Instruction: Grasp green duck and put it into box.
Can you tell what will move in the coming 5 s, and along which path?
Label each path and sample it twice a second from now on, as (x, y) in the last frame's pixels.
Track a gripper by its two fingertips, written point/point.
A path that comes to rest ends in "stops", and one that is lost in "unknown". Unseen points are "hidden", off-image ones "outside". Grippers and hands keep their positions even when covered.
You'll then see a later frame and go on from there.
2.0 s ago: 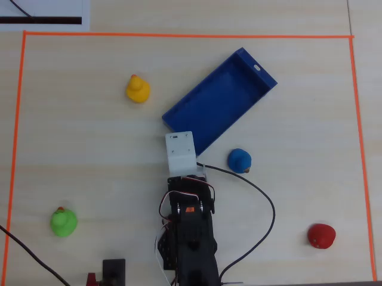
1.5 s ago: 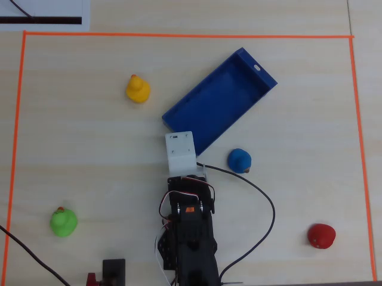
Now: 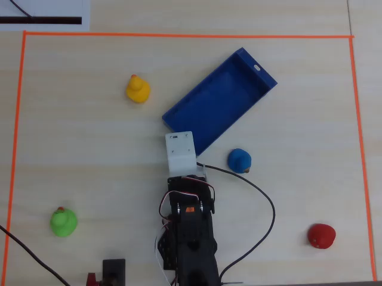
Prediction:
green rubber duck: (63, 222) (63, 222) (63, 222) (63, 222) (63, 222) (63, 222) (63, 222) (64, 220) (67, 212) hidden hidden
gripper: (186, 178)/(184, 178) (182, 184)/(172, 187) (135, 190)/(122, 207) (123, 200)/(111, 225) (98, 207)/(90, 235) (77, 210)/(69, 236) (69, 206)/(59, 231) (66, 204)/(57, 230) (64, 199)/(61, 207) (71, 178)/(69, 184) (153, 75)/(146, 78)

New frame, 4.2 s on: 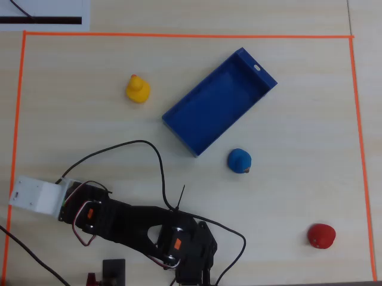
green rubber duck: (71, 206) hidden hidden (238, 89) (224, 98) hidden hidden hidden hidden (215, 112) (215, 112)
gripper: (66, 195)/(64, 201) (96, 144)/(92, 150) (186, 46)/(179, 47) (238, 84)/(232, 82) (222, 99)/(216, 97) (219, 100)/(214, 98) (222, 115)/(207, 112) (224, 103)/(205, 100) (213, 86)/(213, 86) (190, 162)/(190, 162) (184, 164)/(184, 164)

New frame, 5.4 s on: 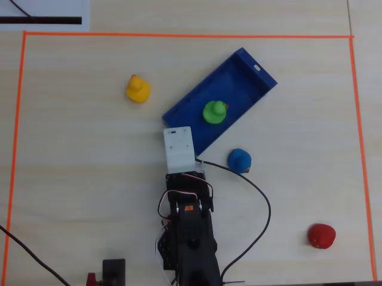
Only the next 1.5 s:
gripper: (184, 171)/(184, 171) (185, 178)/(185, 178) stops

